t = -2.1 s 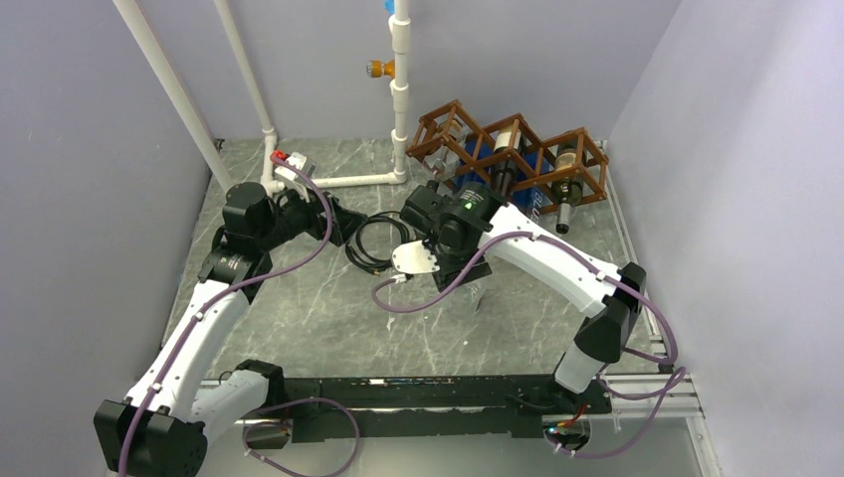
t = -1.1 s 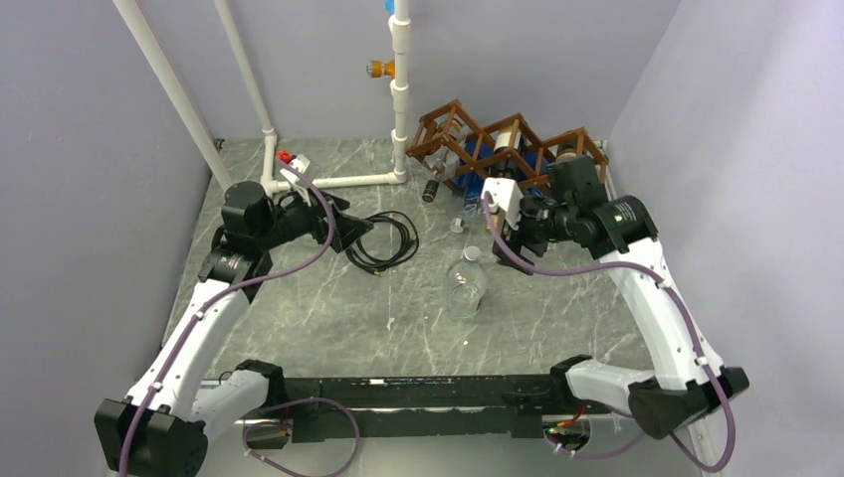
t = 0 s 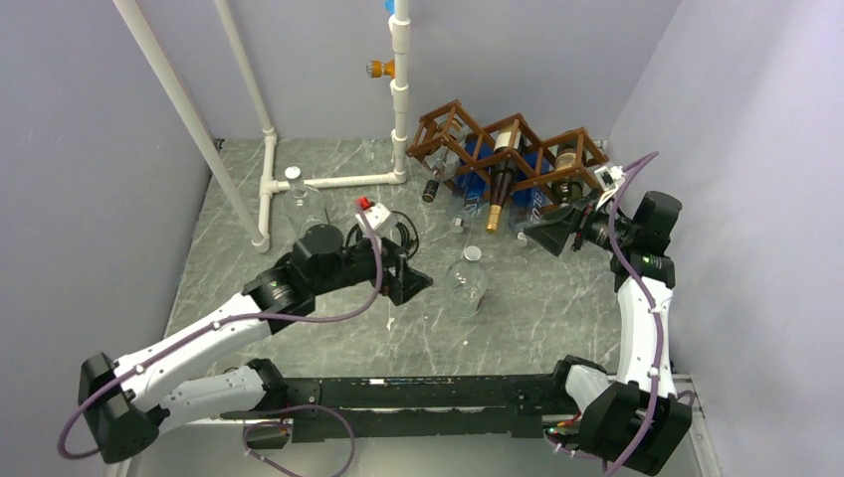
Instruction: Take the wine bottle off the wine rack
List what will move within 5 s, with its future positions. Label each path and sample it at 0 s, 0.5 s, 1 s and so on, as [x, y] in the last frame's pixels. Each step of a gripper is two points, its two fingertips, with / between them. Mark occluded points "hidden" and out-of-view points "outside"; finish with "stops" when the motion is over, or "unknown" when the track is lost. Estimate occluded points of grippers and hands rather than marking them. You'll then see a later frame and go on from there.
clear glass bottle: [464, 283] [464, 283] [464, 283] [464, 283] [464, 283] [464, 283] [453, 277] [419, 269] [392, 251] [367, 233] [361, 208]
robot's left gripper: [408, 253]/[432, 279] [443, 254]/[476, 279] [456, 246]/[496, 264] [460, 248]/[487, 260] [462, 250]/[484, 259] [466, 250]/[481, 256] [455, 251]/[469, 257] [418, 241]/[432, 248] [385, 216]/[399, 221] [358, 195]/[372, 199] [352, 172]/[366, 176]

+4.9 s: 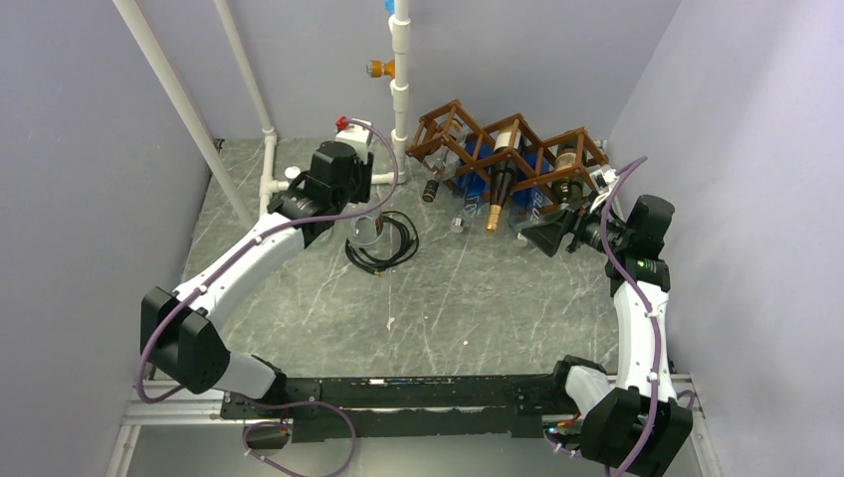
clear glass bottle: [361, 211] [357, 185] [354, 180] [350, 182] stops
robot's left gripper: [353, 176]/[367, 179] [349, 150]/[363, 152] [345, 141]/[359, 142] [341, 148]/[355, 149] [332, 138]/[361, 140] [335, 110]/[373, 117] [354, 132]/[387, 143] [368, 166]/[395, 179] [373, 170]/[397, 182] [370, 175]/[392, 178] [368, 174]/[388, 175]
robot's right gripper: [523, 229]/[545, 216] [522, 230]/[544, 217] [521, 231]/[543, 218] [520, 231]/[542, 218] [520, 231]/[543, 218] [518, 233]/[540, 219] [518, 234]/[541, 219] [541, 229]/[566, 215] [551, 228]/[577, 218] [559, 227]/[589, 219] [549, 220]/[582, 209]

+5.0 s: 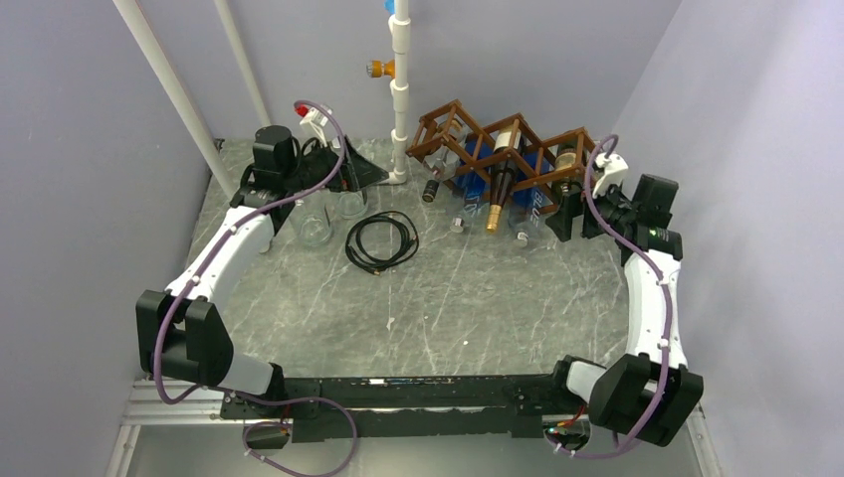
dark green wine bottle: [567, 181] [567, 181] [567, 180] [567, 179] [567, 177] [567, 174] [567, 175] [566, 181] [567, 188] [568, 194] [568, 201]
robot's right gripper: [548, 220]/[581, 209] [545, 217]/[582, 211] [548, 204]/[586, 208] [554, 207]/[585, 218] [551, 203]/[576, 212] [552, 201]/[573, 209] [552, 203]/[568, 209] [554, 207]/[564, 212] [555, 220]/[565, 224] [555, 228]/[565, 232] [554, 236]/[564, 240]

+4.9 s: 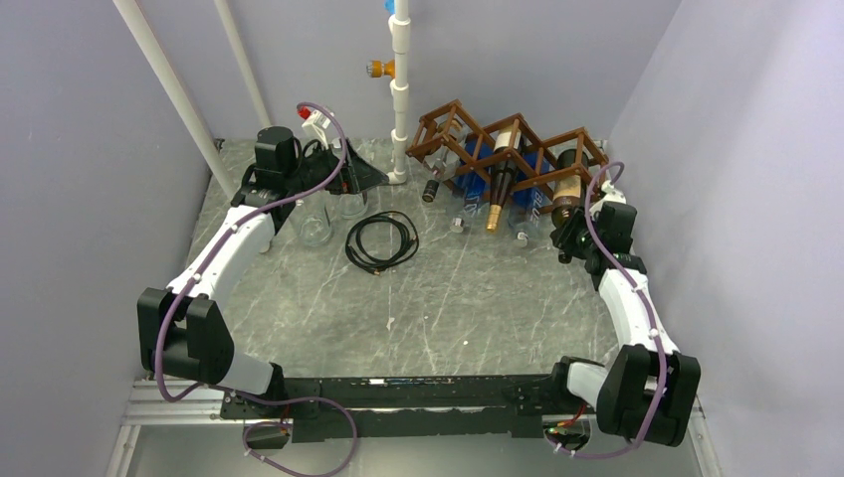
dark green wine bottle: [568, 199] [566, 209] [564, 219] [563, 228] [562, 236] [567, 228] [559, 213] [534, 210] [499, 218] [479, 235] [472, 254]
robot's left gripper: [368, 177]/[388, 178] [368, 177]/[387, 178] [367, 177]/[387, 179] [366, 179]/[387, 181] [365, 179]/[386, 181] [366, 178]/[387, 181] [382, 180]/[402, 192] [394, 183]/[413, 213] [399, 193]/[413, 229] [383, 215]/[397, 257] [398, 245]/[409, 292]
robot's right gripper: [554, 233]/[565, 238] [552, 244]/[562, 248] [552, 254]/[563, 257] [552, 265]/[563, 269] [551, 274]/[562, 277] [555, 270]/[566, 274] [550, 260]/[562, 261] [544, 255]/[555, 252] [526, 262]/[533, 253] [513, 267]/[517, 256] [503, 284]/[504, 273]

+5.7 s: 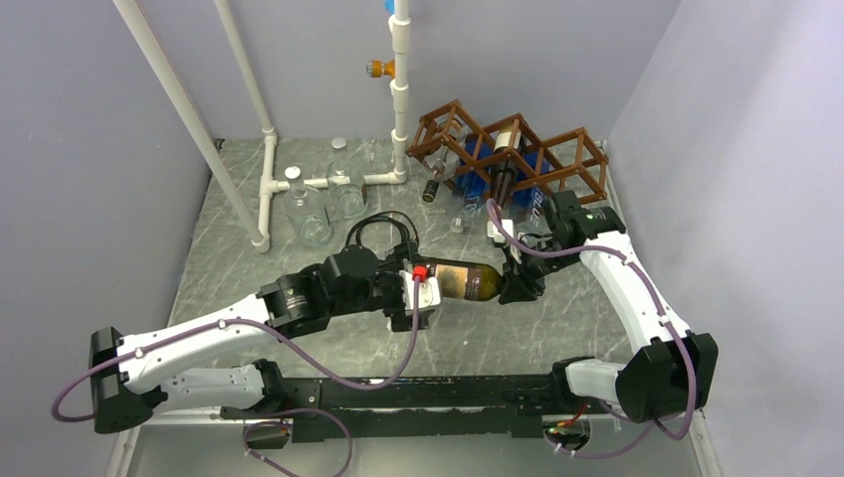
dark green wine bottle: [463, 281] [463, 281] [463, 282] [463, 283] [463, 283] [461, 286] [458, 290] [447, 296] [440, 299] [433, 301] [443, 302]
robot's left gripper: [427, 261]/[434, 308] [443, 256]/[447, 302] [458, 263]/[456, 307] [459, 261]/[457, 304] [459, 260]/[457, 301] [458, 266]/[456, 300] [449, 277]/[451, 309] [441, 281]/[447, 314] [432, 284]/[445, 316] [433, 285]/[449, 316] [446, 282]/[461, 314]
robot's right gripper: [500, 300]/[499, 289] [498, 302]/[497, 291] [496, 304]/[495, 293] [495, 304]/[495, 293] [495, 305]/[495, 294] [495, 304]/[494, 294] [490, 310]/[489, 286] [490, 307]/[487, 279] [496, 294]/[496, 263] stops

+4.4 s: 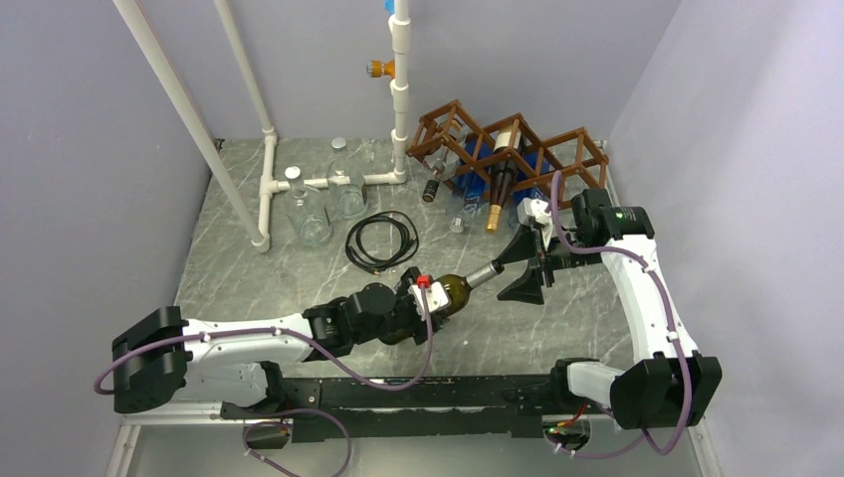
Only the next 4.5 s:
dark green wine bottle: [434, 300] [441, 302] [453, 303] [459, 304] [461, 306] [456, 293] [450, 280] [445, 269] stops
robot's left gripper: [433, 286]/[448, 317] [441, 282]/[457, 314] [461, 291]/[474, 322] [466, 288]/[479, 319] [468, 290]/[481, 321] [469, 271]/[484, 305] [431, 255]/[451, 292] [396, 263]/[420, 298] [397, 264]/[421, 297] [412, 253]/[436, 287]
robot's right gripper: [498, 295]/[496, 262] [497, 300]/[493, 263] [494, 302]/[489, 263] [492, 292]/[489, 266] [489, 283]/[488, 271] [489, 269]/[489, 257] [467, 247]/[469, 235] [437, 244]/[439, 233] [442, 264]/[447, 231] [487, 270]/[493, 227]

